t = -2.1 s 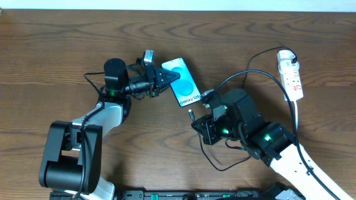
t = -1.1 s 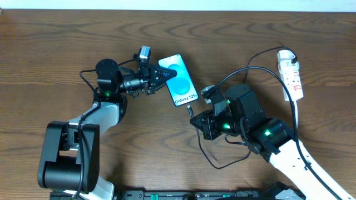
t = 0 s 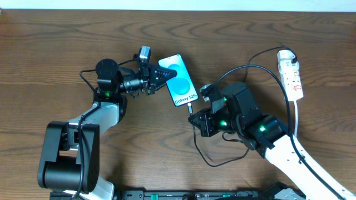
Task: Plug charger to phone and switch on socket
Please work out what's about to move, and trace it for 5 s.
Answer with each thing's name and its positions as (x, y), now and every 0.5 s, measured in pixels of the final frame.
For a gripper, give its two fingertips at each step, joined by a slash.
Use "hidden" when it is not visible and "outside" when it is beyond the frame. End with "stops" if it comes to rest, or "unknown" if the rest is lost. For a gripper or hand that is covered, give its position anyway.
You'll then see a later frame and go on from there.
robot's right gripper: (190, 119)/(190, 119) (188, 121)/(188, 121) (188, 124)/(188, 124) (188, 123)/(188, 123) (187, 121)/(187, 121) (187, 115)/(187, 115) (185, 107)/(188, 105) (185, 112)/(193, 106) (179, 124)/(187, 118) (190, 118)/(202, 111) (184, 121)/(185, 120)

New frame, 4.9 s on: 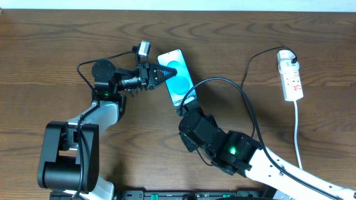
Galaxy smartphone with blue screen: (177, 78) (175, 77) (175, 77) (176, 79) (178, 82) (180, 85) (194, 83) (205, 87) (203, 91) (201, 93) (200, 92)
black charger cable: (240, 108) (239, 108) (240, 108) (240, 108) (240, 109) (240, 110) (244, 110) (247, 110) stops
robot's left gripper: (176, 71)/(176, 70) (175, 69)/(175, 69) (174, 70)/(174, 69) (176, 72)/(176, 72) (179, 72)/(179, 72) (182, 77)/(182, 77) (189, 86)/(189, 86) (209, 82)/(209, 82) (204, 92)/(205, 92) (201, 92)/(204, 91) (199, 91)/(204, 89)
robot's right gripper: (185, 124)/(189, 121) (180, 116)/(180, 116) (181, 111)/(187, 108) (183, 109)/(184, 109) (180, 107)/(182, 106) (177, 114)/(195, 103) (204, 98)/(233, 89) (208, 103)/(238, 95) (208, 98)/(239, 90) (207, 97)/(238, 89) (206, 96)/(236, 89)

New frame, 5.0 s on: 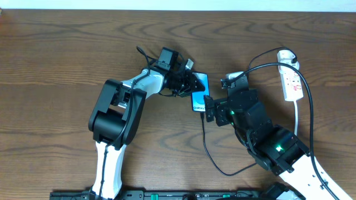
robot's left gripper: (199, 91)/(204, 89) (193, 93)/(199, 90) (193, 93)/(199, 90) (192, 92)/(199, 89) (193, 91)/(201, 89) (194, 90)/(202, 90) (193, 90)/(201, 88) (194, 90)/(203, 89) (191, 88)/(205, 85) stops
robot's right gripper: (206, 96)/(236, 89) (206, 96)/(236, 89) (206, 97)/(236, 90) (205, 98)/(235, 91) (205, 99)/(234, 91) (205, 99)/(234, 91) (205, 99)/(234, 91) (205, 99)/(234, 91) (204, 99)/(233, 92) (196, 106)/(223, 97) (198, 106)/(202, 104)

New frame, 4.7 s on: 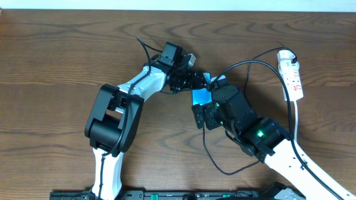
robot's left gripper: (191, 87)/(207, 85) (181, 87)/(199, 82) (151, 99)/(172, 96) (120, 78)/(147, 71) (53, 129)/(88, 110) (51, 132)/(87, 113) stops
robot's right gripper: (193, 108)/(220, 98) (200, 104)/(200, 104) (262, 101)/(262, 101) (306, 106)/(306, 106) (307, 78)/(307, 78) (299, 72)/(299, 72) stops

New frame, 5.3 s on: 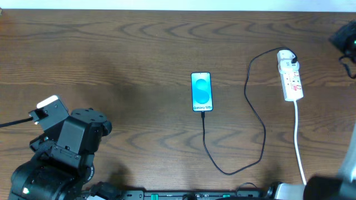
robot's left gripper: (51, 132)/(87, 113) (51, 132)/(87, 113) (31, 147)/(64, 120) (5, 198)/(29, 164) outside/(21, 189) outside/(21, 189) outside outside stops
robot's right gripper: (346, 27)/(346, 27) outside (330, 27)/(330, 27) (326, 29)/(326, 29) (310, 39)/(310, 39) (337, 68)/(337, 68) outside outside outside outside outside

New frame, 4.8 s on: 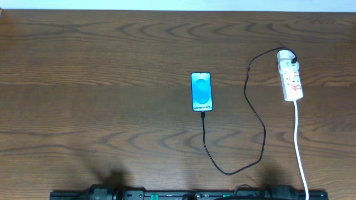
robot's right gripper: outside outside outside (265, 117)/(308, 107) (253, 115)/(285, 109) (253, 116)/(284, 111) (253, 116)/(284, 111) (254, 115)/(285, 110) (255, 115)/(287, 111) (253, 115)/(284, 111) (261, 113)/(293, 112)

